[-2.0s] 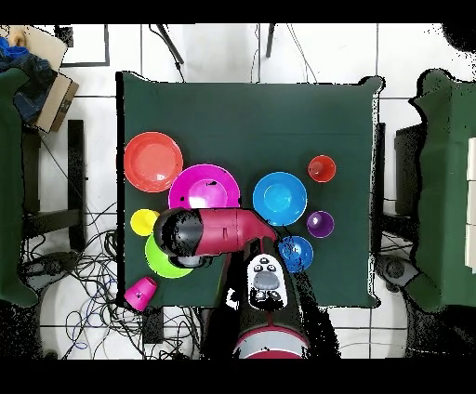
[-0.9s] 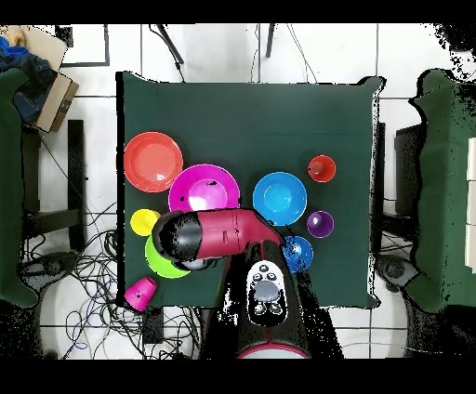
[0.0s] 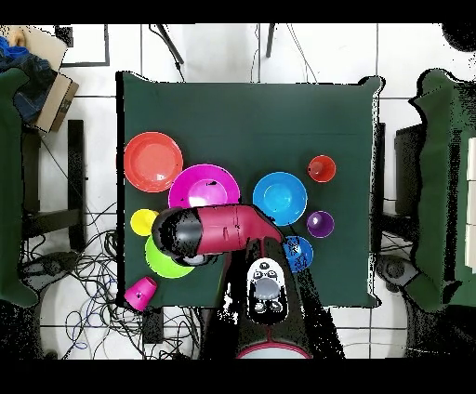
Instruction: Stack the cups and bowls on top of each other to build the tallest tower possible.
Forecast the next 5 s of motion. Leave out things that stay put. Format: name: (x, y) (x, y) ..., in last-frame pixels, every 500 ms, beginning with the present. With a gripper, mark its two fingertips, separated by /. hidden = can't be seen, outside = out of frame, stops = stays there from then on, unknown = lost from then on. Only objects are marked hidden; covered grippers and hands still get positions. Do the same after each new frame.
gripper: (203, 236)/(218, 237) (204, 225)/(219, 227) (206, 214)/(221, 216) (208, 209)/(223, 210) (211, 206)/(226, 208) (213, 205)/(228, 207) (211, 207)/(226, 209) (211, 204)/(226, 206) (212, 201)/(227, 203) (213, 201)/(228, 203) (215, 197)/(230, 200)

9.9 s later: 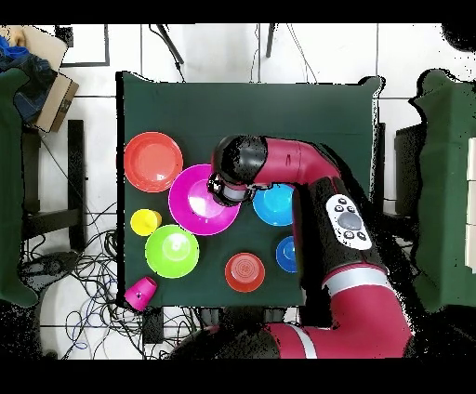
gripper: (222, 193)/(237, 197) (221, 193)/(236, 196) (219, 192)/(234, 195) (218, 195)/(233, 199) (216, 200)/(230, 203) (217, 203)/(231, 206) (217, 203)/(231, 206) (218, 204)/(232, 207) (218, 206)/(232, 209) (215, 205)/(229, 208) (213, 204)/(227, 207)

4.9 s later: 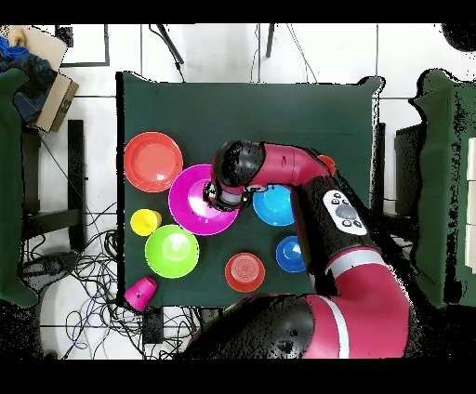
gripper: (213, 204)/(227, 207) (212, 204)/(226, 207) (213, 204)/(227, 207) (216, 203)/(230, 206) (217, 201)/(231, 204) (217, 202)/(231, 205) (222, 200)/(236, 204) (224, 199)/(238, 203) (223, 198)/(237, 202) (229, 202)/(243, 206) (233, 204)/(247, 207)

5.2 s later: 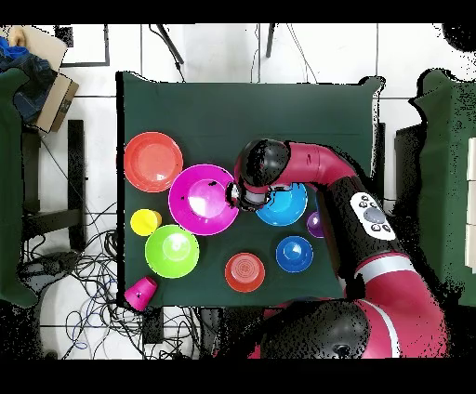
gripper: (235, 205)/(250, 208) (236, 205)/(250, 208) (236, 205)/(250, 208) (236, 204)/(250, 207) (236, 204)/(250, 206) (235, 203)/(249, 206) (234, 200)/(248, 202) (233, 196)/(247, 199) (232, 196)/(246, 199) (229, 193)/(243, 196) (229, 191)/(243, 193)

